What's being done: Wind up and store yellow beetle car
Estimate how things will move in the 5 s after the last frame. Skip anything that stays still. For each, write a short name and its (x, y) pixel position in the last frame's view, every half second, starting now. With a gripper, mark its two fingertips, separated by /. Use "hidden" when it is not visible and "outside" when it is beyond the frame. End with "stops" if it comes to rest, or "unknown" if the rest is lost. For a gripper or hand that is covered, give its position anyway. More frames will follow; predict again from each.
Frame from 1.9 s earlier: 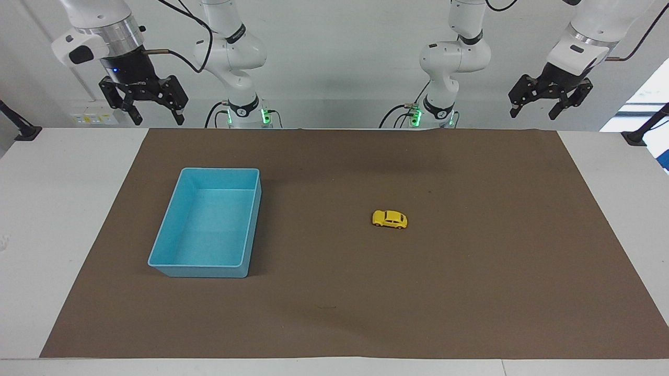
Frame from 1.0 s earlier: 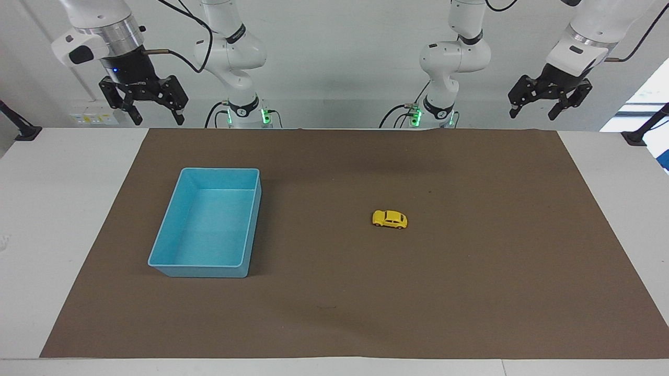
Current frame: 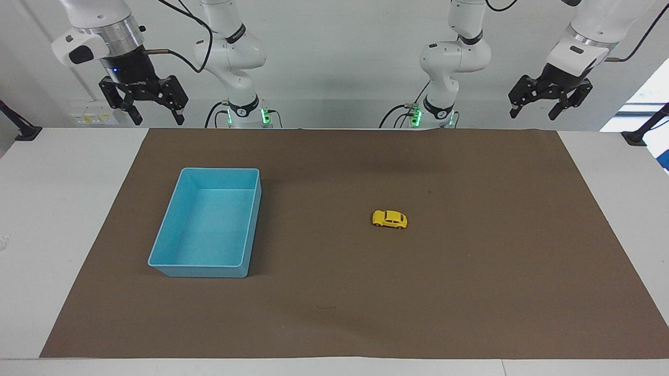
robot's left gripper: (516, 115)/(552, 116) (516, 116)/(552, 117) (514, 123)/(550, 123) (506, 136)/(534, 129) (485, 162)/(502, 145) (473, 176)/(479, 154) (450, 195)/(448, 169) (419, 217)/(414, 191) (409, 227)/(402, 202) (398, 230)/(391, 206) (395, 230)/(389, 206)

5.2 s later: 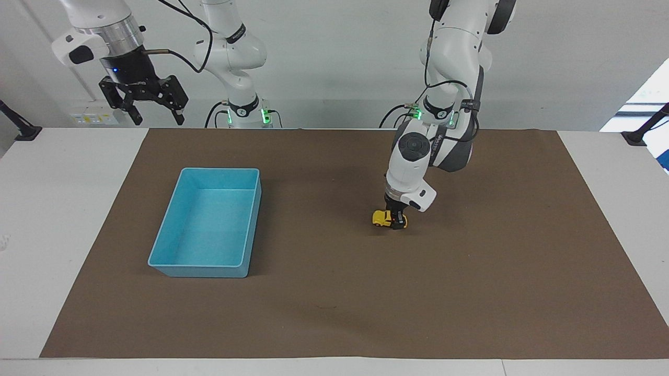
yellow beetle toy car: (390, 219) (390, 219) (390, 219) (402, 222) (411, 224) (416, 225) (418, 225) (389, 226) (346, 227) (283, 230) (275, 231)
robot's left gripper: (394, 228)/(390, 210) (393, 225)/(390, 213) (394, 226)/(391, 213) (406, 228)/(402, 216) (417, 231)/(413, 218) (420, 231)/(416, 219) (422, 231)/(418, 219) (432, 238)/(421, 215) (437, 240)/(425, 215) stops

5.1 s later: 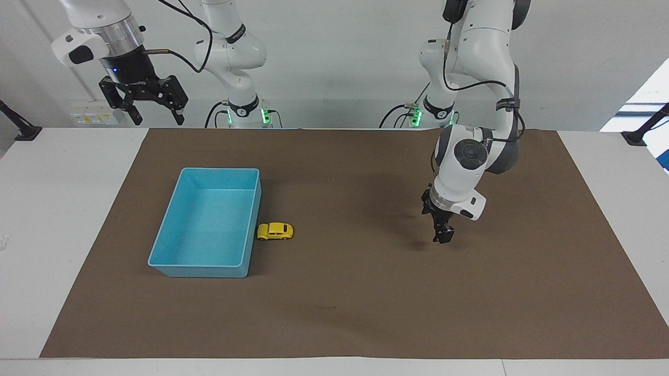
robot's left gripper: (437, 240)/(426, 215) (440, 237)/(431, 212) (442, 232)/(437, 207) (456, 219)/(457, 194) (462, 205)/(474, 184) (474, 196)/(496, 182) (482, 186)/(512, 181) (502, 173)/(534, 171) (513, 149)/(549, 148) (518, 127)/(555, 128) (512, 130)/(549, 131)
robot's right gripper: (140, 122)/(179, 122) (142, 119)/(181, 119) (148, 122)/(189, 115) (157, 129)/(196, 115) (178, 148)/(213, 128) (208, 176)/(230, 150) (226, 196)/(238, 168) (242, 203)/(250, 175) (256, 210)/(261, 183) (264, 217)/(268, 191) (266, 223)/(269, 198)

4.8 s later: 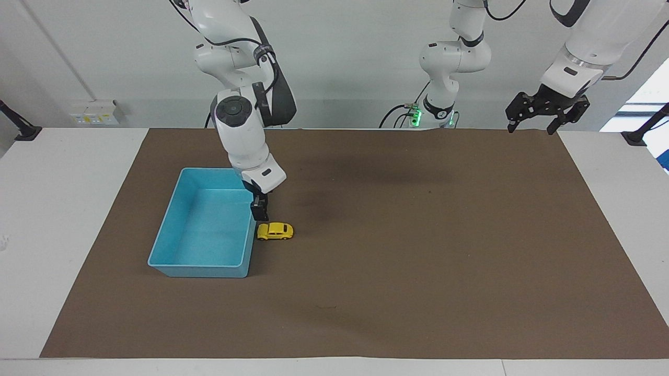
yellow beetle toy car: (275, 231) (275, 231) (275, 231) (275, 231) (276, 231) (277, 229) (281, 225) (278, 219) (274, 212) (252, 201) (221, 199)
robot's right gripper: (264, 219)/(268, 193) (268, 228)/(271, 203) (271, 235)/(274, 210) (278, 238)/(280, 214) (278, 238)/(279, 214) (278, 235)/(279, 222) (283, 231)/(283, 220) (280, 226)/(280, 214) (278, 219)/(278, 206) (252, 209)/(254, 196) (220, 206)/(221, 193)

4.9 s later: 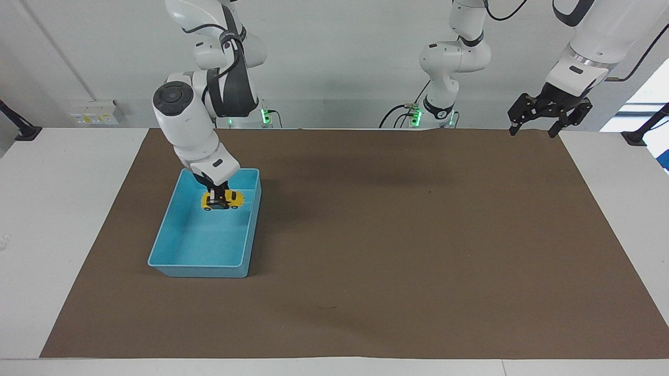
yellow beetle toy car: (223, 200) (214, 196) (211, 198) (211, 203) (214, 208) (215, 211) (216, 214) (216, 218) stops
robot's right gripper: (223, 207)/(225, 193) (216, 203)/(218, 190) (212, 203)/(214, 190) (212, 209)/(214, 197) (215, 214)/(216, 202) (216, 216)/(217, 205) (217, 221)/(218, 209) (218, 224)/(219, 213) (218, 225)/(219, 213) (218, 226)/(219, 211) (216, 229)/(218, 206)

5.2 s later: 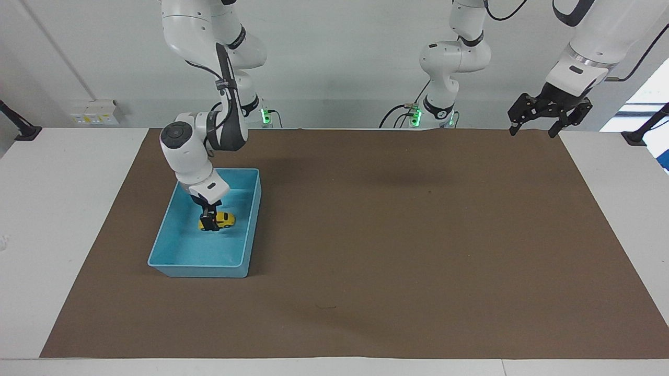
robot's right gripper: (215, 229)/(218, 206) (213, 227)/(215, 203) (209, 224)/(212, 199) (206, 221)/(209, 195) (201, 214)/(205, 187) (195, 210)/(201, 183) (188, 195)/(199, 168) (182, 185)/(201, 160) (174, 174)/(201, 150) (167, 154)/(203, 139) (180, 145)/(217, 134)

